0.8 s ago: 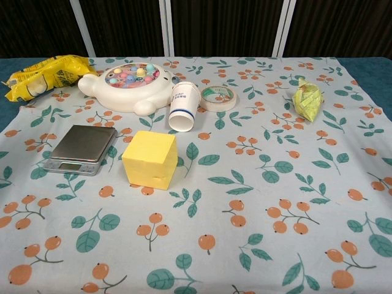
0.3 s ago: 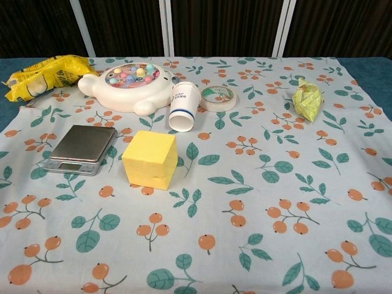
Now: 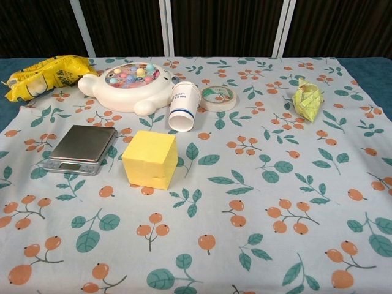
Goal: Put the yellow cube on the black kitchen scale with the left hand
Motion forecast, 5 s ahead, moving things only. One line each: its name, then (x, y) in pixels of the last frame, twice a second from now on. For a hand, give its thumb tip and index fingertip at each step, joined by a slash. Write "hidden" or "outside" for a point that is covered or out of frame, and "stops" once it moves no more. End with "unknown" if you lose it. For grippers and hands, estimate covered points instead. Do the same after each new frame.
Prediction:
left robot hand: outside outside (0, 175)/(24, 134) (2, 189)/(38, 156) (7, 192)/(46, 162) (10, 190)/(49, 161) (12, 191)/(51, 162) (13, 193)/(52, 164) (14, 188)/(53, 152) (28, 164)/(68, 103) (82, 143)/(125, 72)

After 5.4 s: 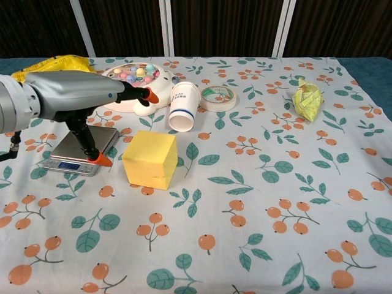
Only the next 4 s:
yellow cube: (151, 159) (151, 159) (146, 144) (104, 108) (68, 110) (74, 123) (76, 125) (73, 128) (73, 129)
left robot hand: (111, 164)/(157, 101) (130, 179)/(175, 124) (134, 157)/(169, 117) (93, 123)/(126, 79) (58, 124)/(89, 83) (63, 136)/(95, 98) (64, 138)/(98, 100) (59, 142)/(98, 96) outside

